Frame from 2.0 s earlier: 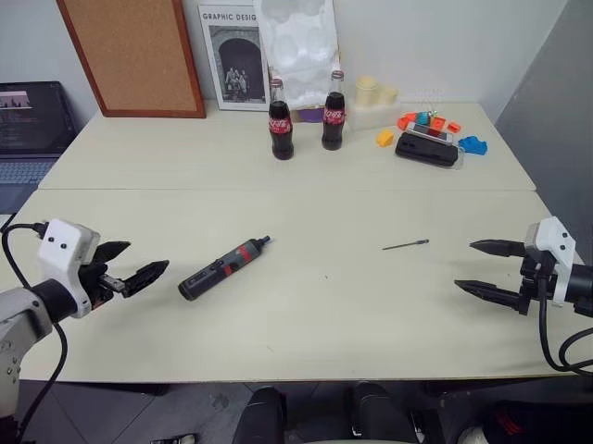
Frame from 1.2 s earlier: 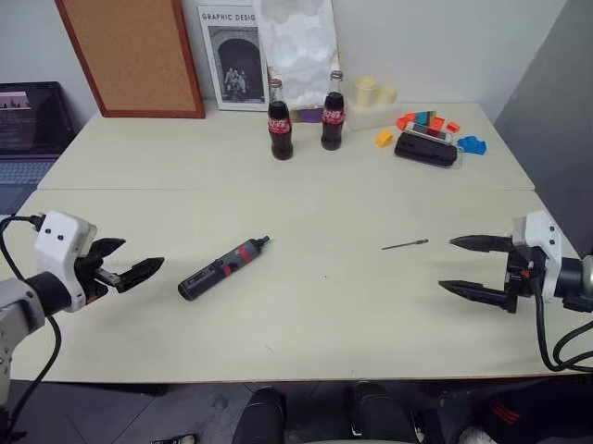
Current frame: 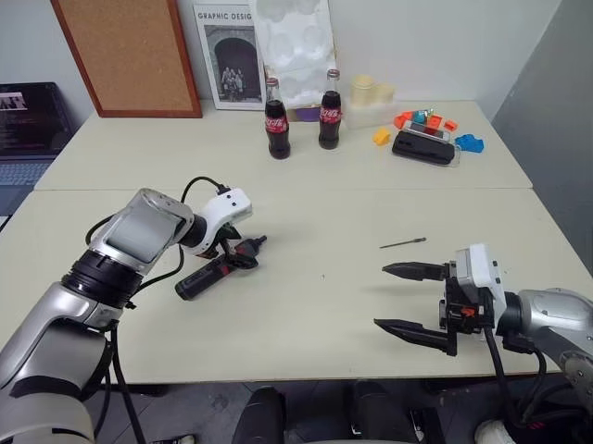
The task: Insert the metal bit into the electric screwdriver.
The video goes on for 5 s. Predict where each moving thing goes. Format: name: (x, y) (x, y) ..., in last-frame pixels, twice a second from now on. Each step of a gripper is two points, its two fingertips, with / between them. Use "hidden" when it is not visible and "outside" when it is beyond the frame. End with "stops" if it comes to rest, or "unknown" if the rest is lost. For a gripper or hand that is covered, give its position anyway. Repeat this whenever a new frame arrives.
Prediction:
black and red electric screwdriver: (223, 268) (223, 268) (223, 263) (289, 201) (304, 211) (283, 219) (274, 222) (283, 216) stops
thin metal bit: (406, 244) (406, 244) (406, 244) (406, 244) (405, 244) (399, 242) (399, 242) (399, 242) (399, 242) (394, 241) (390, 239)
left gripper: (235, 240)/(258, 265) (237, 244)/(256, 261) (240, 246)/(257, 258) (303, 174)/(321, 189) (307, 183)/(327, 192) (278, 192)/(299, 203) (263, 196)/(287, 205) (276, 192)/(297, 202) stops
right gripper: (382, 268)/(373, 320) (379, 270)/(371, 322) (380, 270)/(371, 322) (394, 251)/(383, 302) (399, 222)/(385, 272) (386, 224)/(377, 277) (388, 217)/(378, 266) (396, 214)/(398, 253) (404, 226)/(410, 254) (403, 235)/(405, 246) (394, 235)/(395, 241)

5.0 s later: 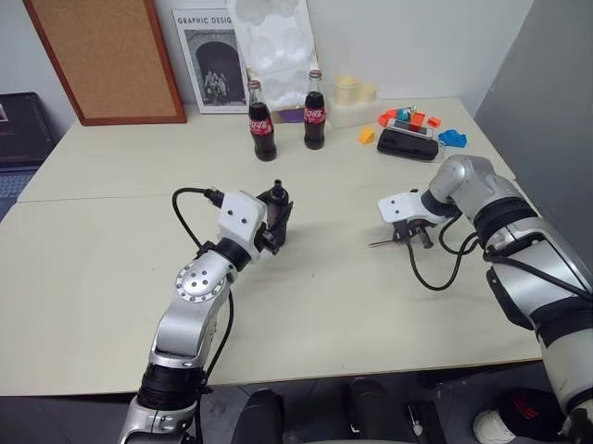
black and red electric screwdriver: (277, 216) (298, 203) (301, 208) (306, 211) (310, 210) (306, 203) (298, 200) (296, 200) stops
thin metal bit: (392, 241) (359, 215) (363, 179) (362, 168) (359, 156) (339, 111) (320, 101) (302, 99) (295, 110) (294, 118) (291, 121)
left gripper: (271, 191)/(293, 202) (290, 177)/(313, 186) (293, 183)/(316, 193) (298, 186)/(321, 196) (302, 184)/(325, 194) (298, 181)/(321, 187) (288, 180)/(313, 184) (286, 179)/(311, 183) (285, 179)/(309, 183) stops
right gripper: (397, 236)/(397, 242) (362, 217)/(362, 222) (361, 187)/(360, 191) (359, 178)/(358, 182) (356, 167)/(354, 171) (337, 123)/(335, 128) (319, 114)/(317, 117) (302, 113)/(299, 117) (295, 124)/(292, 128) (294, 131)/(291, 135) (291, 133)/(288, 136)

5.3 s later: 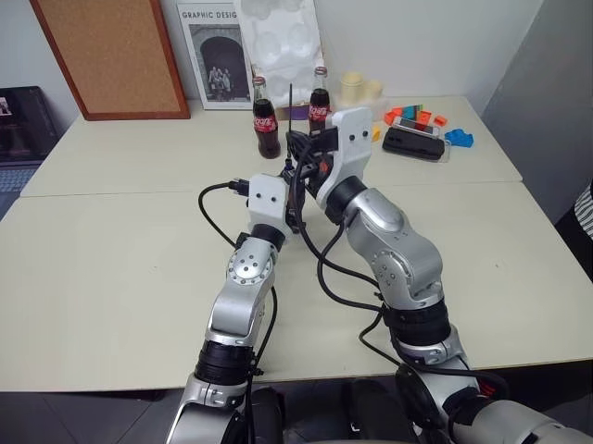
thin metal bit: (289, 122) (289, 125) (287, 129) (286, 127) (288, 133) (293, 127) (291, 104) (289, 106) (286, 115) (284, 123) (286, 126)
right gripper: (290, 134)/(286, 137) (289, 136)/(286, 139) (289, 138)/(285, 141) (288, 138)/(284, 141) (289, 140)/(285, 143) (294, 138)/(290, 141) (293, 118)/(289, 121) (291, 119)/(287, 123) (288, 127)/(285, 130) (286, 134)/(283, 137) (288, 136)/(284, 139)

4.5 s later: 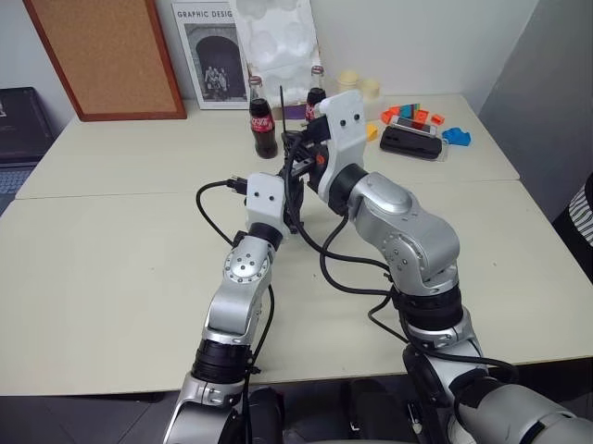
black and red electric screwdriver: (289, 197) (290, 197) (290, 197) (290, 197) (290, 197) (290, 197) (289, 197) (288, 197) (275, 167) (259, 130) (267, 195)
thin metal bit: (284, 123) (286, 126) (287, 126) (288, 124) (288, 128) (284, 128) (284, 131) (284, 134) (282, 106) (281, 70) (330, 193)
left gripper: (279, 176)/(303, 179) (280, 176)/(304, 179) (280, 176)/(304, 179) (280, 176)/(304, 179) (280, 176)/(304, 179) (280, 176)/(304, 179) (278, 175)/(302, 179) (277, 175)/(301, 179) (268, 146)/(290, 152) (256, 109)/(277, 118) (283, 186)/(286, 205)
right gripper: (286, 134)/(283, 137) (288, 136)/(284, 139) (289, 137)/(285, 140) (290, 137)/(286, 140) (289, 139)/(285, 142) (286, 139)/(283, 142) (286, 143)/(283, 146) (285, 146)/(283, 150) (327, 135)/(314, 147) (378, 120)/(354, 144) (391, 204)/(383, 238)

